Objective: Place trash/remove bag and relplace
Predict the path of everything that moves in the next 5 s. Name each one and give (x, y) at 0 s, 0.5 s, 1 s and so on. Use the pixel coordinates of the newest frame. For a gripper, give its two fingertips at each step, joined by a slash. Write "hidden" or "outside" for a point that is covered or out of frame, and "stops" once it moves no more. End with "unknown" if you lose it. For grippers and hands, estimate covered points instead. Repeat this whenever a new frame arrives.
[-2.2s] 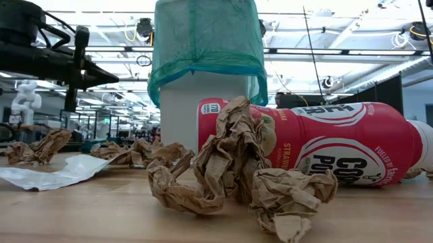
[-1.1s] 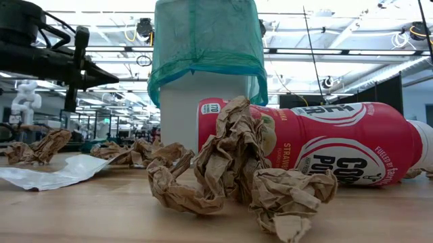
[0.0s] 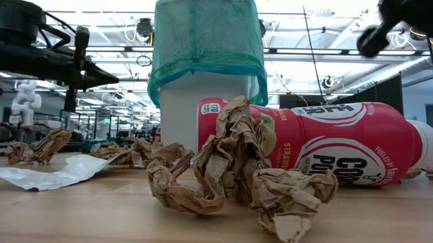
robot's left gripper: (119, 73)/(119, 73) (119, 73)/(119, 73) (119, 73)/(119, 73) (120, 33)/(120, 33) outside outside outside outside outside stops
robot's right gripper: outside (334, 31)/(334, 31) (338, 18)/(338, 18) outside outside outside outside outside outside outside outside

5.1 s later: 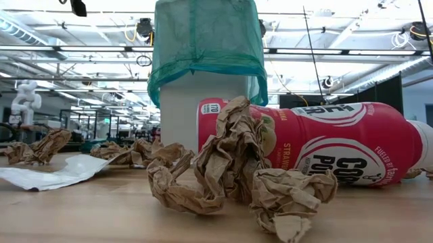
white bin with green bag: (206, 80) (206, 80) (206, 80) (206, 80) (206, 80) (206, 80) (206, 80) (206, 80) (206, 80) (206, 80) (195, 80)
robot's right gripper: outside outside outside outside outside outside outside (314, 35)/(314, 35) (285, 53)/(288, 59) (291, 102)/(294, 105) (296, 130)/(304, 135)

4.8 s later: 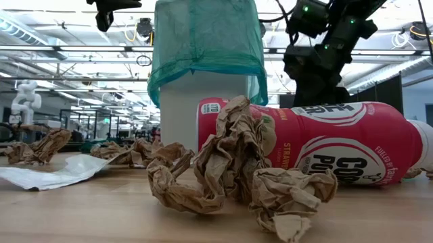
white bin with green bag: (206, 80) (179, 80) (174, 81) (174, 81) (174, 81) (174, 81) (174, 81) (174, 81) (174, 81) (193, 79) (203, 77)
crumpled brown paper: hidden hidden hidden (261, 41) (234, 19) hidden hidden hidden hidden hidden hidden
robot's left gripper: outside outside outside outside (147, 8)/(147, 3) (146, 10)/(147, 5) (146, 9)/(147, 5) (136, 19)/(136, 16) (118, 58)/(120, 55) (151, 47)/(151, 43) (171, 51)/(172, 47)
robot's right gripper: (294, 117)/(300, 122) (296, 147)/(303, 149) (291, 133)/(291, 133) (276, 52)/(276, 52) (242, 5)/(242, 5) outside (205, 1)/(209, 12) (219, 7)/(223, 17) (223, 3)/(226, 13) (226, 7)/(230, 17) outside

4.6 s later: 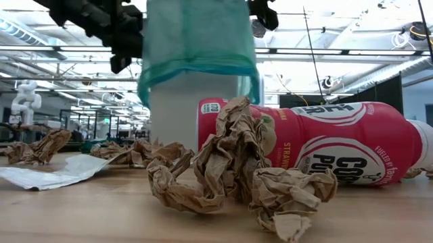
white bin with green bag: (198, 78) (204, 77) (211, 76) (212, 77) (208, 83) (210, 88) stops
robot's left gripper: (156, 48)/(156, 44) (171, 53)/(171, 49) (161, 7)/(161, 2) outside outside outside outside outside (85, 55)/(85, 50) (62, 98)/(63, 91) (43, 117)/(41, 110)
robot's right gripper: (226, 7)/(230, 17) outside outside (229, 25)/(233, 39) (217, 65)/(225, 72) (226, 78)/(234, 82) (221, 76)/(229, 81) outside outside outside outside

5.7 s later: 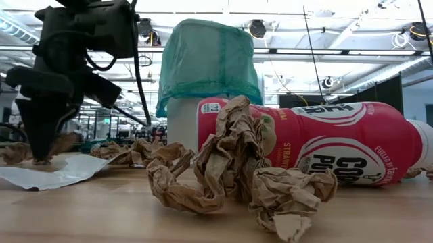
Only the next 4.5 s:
crumpled brown paper: (40, 149) (61, 121) (127, 26) hidden (200, 14) hidden hidden hidden hidden hidden
robot's left gripper: (41, 146)/(38, 146) (69, 116)/(69, 116) outside outside (208, 13)/(209, 11) (206, 15)/(210, 10) (207, 15)/(211, 9) outside outside outside
robot's right gripper: outside outside outside outside outside outside outside outside/(285, 9) (295, 49)/(296, 58) (311, 96)/(313, 107)

